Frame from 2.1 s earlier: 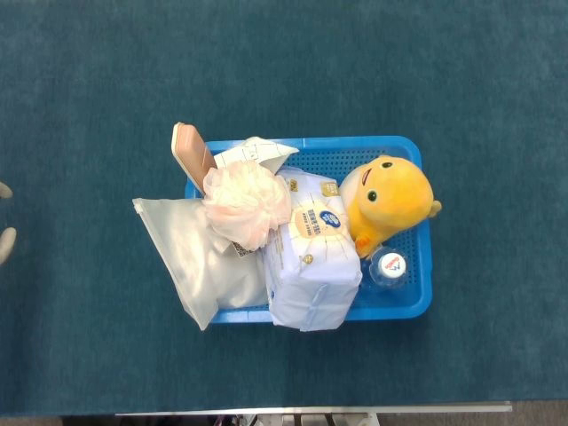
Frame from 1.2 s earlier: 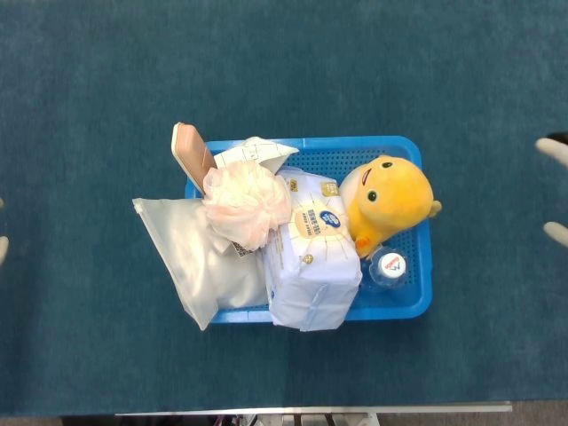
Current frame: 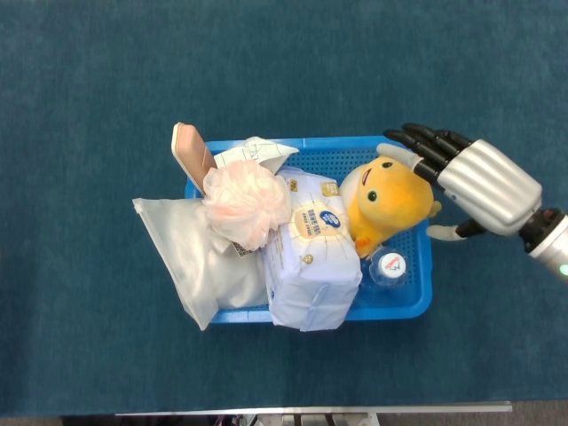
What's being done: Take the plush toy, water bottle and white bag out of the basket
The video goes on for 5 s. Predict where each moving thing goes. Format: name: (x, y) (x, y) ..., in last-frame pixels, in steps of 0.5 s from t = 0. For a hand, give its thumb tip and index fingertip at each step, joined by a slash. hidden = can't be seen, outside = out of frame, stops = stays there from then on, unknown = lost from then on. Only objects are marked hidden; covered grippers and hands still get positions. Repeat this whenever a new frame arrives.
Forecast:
yellow plush toy: (387, 202) (387, 202) (389, 203) (411, 190) (456, 157) (548, 178) (531, 159) (516, 130) (517, 133) stops
right robot hand: (430, 231)/(380, 148) (413, 234)/(359, 156) (413, 229)/(371, 172) (439, 218)/(410, 170) (491, 204)/(462, 145) (566, 217)/(564, 158) (565, 230)/(557, 127) (511, 243)/(481, 156) (458, 263)/(410, 193) (434, 282)/(379, 222) (424, 290)/(368, 237)

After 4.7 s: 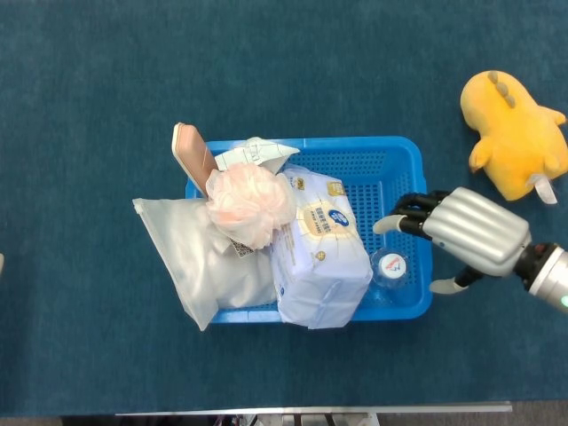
clear water bottle: (384, 269) (384, 269) (384, 269) (392, 276) (392, 268) (428, 245) (483, 229) (526, 246) (533, 252) (527, 254) (525, 255)
left robot hand: (0, 256)/(0, 228) outside outside outside outside outside (7, 256)/(3, 233) (13, 252)/(9, 229) (17, 249)/(14, 226) (33, 242)/(31, 212) (69, 248)/(73, 205)
right robot hand: (432, 287)/(375, 229) (418, 292)/(363, 242) (413, 295)/(366, 249) (408, 295)/(375, 260) (405, 289)/(376, 253) (448, 273)/(422, 228) (507, 264)/(489, 209) (551, 278)/(536, 221) (563, 266)/(555, 178) (563, 238)/(564, 149) (565, 217)/(566, 147)

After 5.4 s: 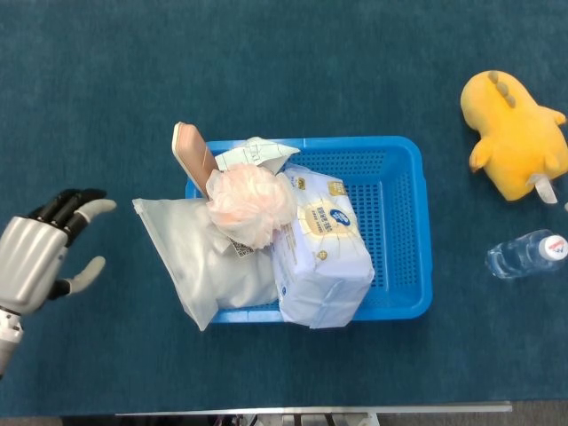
white plastic bag: (211, 255) (211, 255) (211, 255) (213, 255) (216, 256) (221, 257) (227, 257) (231, 256) (236, 255) (236, 251) (234, 248)
pink bath pouf: (250, 204) (250, 204) (250, 204) (251, 204) (252, 204) (253, 204) (255, 203) (257, 202) (260, 201) (262, 199) (264, 195)
lavender tissue pack: (321, 248) (321, 248) (321, 248) (321, 248) (322, 248) (323, 248) (325, 245) (327, 243) (332, 241) stops
left robot hand: (100, 260)/(113, 205) (124, 269)/(139, 202) (146, 281)/(167, 217) (169, 283)/(195, 223) (184, 282)/(214, 222) (194, 290)/(227, 237) (206, 289)/(231, 251) (215, 288)/(230, 261) (222, 286)/(232, 267) (220, 279)/(229, 270) (215, 273)/(223, 267)

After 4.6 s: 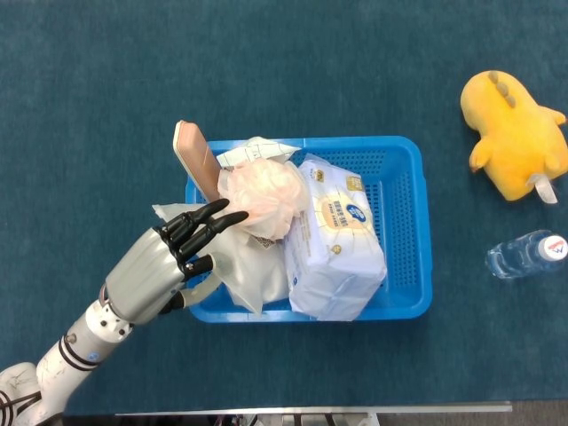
white plastic bag: (236, 250) (233, 247) (219, 239) (155, 215) (110, 198) (95, 208) (78, 204) (81, 204) (62, 210) stops
pink bath pouf: (263, 198) (264, 194) (262, 195) (255, 201) (247, 254) (244, 264) stops
left robot hand: (219, 276)/(227, 271) (214, 272)/(222, 265) (178, 244)/(186, 235) (91, 222)/(107, 197) (27, 206)/(43, 174) (7, 210)/(22, 189) (1, 204)/(11, 158) (13, 202)/(2, 147) (16, 178)/(0, 129) (69, 214)/(56, 156) (80, 233)/(74, 176)

